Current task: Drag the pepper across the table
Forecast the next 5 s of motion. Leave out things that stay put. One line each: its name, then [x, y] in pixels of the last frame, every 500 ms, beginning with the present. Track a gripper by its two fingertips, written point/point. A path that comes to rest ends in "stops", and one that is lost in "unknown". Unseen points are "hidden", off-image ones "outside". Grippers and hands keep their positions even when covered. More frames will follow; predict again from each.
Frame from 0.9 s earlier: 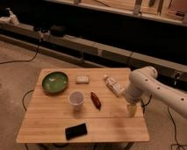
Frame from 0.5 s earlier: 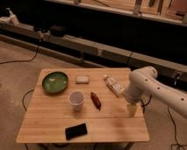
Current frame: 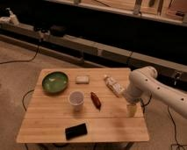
robot's right gripper: [129, 117]/[121, 99] [129, 117]/[121, 99] [129, 117]/[121, 99] [129, 117]/[121, 99] [127, 113]/[120, 95] [115, 101]/[113, 84] [112, 101]/[111, 83] [109, 101]/[109, 84] [104, 103]/[106, 86] [98, 105]/[101, 88] [98, 109]/[100, 92]

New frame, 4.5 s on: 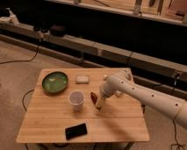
dark red pepper: [96, 101] [96, 101] [95, 101] [95, 101] [96, 103] [97, 104] [98, 106] [100, 109] [102, 115] [105, 120] [111, 122]
robot's right gripper: [98, 105]/[101, 88] [98, 109]/[100, 92] [96, 109]/[99, 93] [96, 105]/[97, 98] [96, 104]/[97, 97] [99, 106]/[99, 100] [102, 108]/[103, 102] [103, 112]/[104, 106] [105, 117]/[107, 110] [108, 124]/[111, 118] [114, 125]/[118, 120]

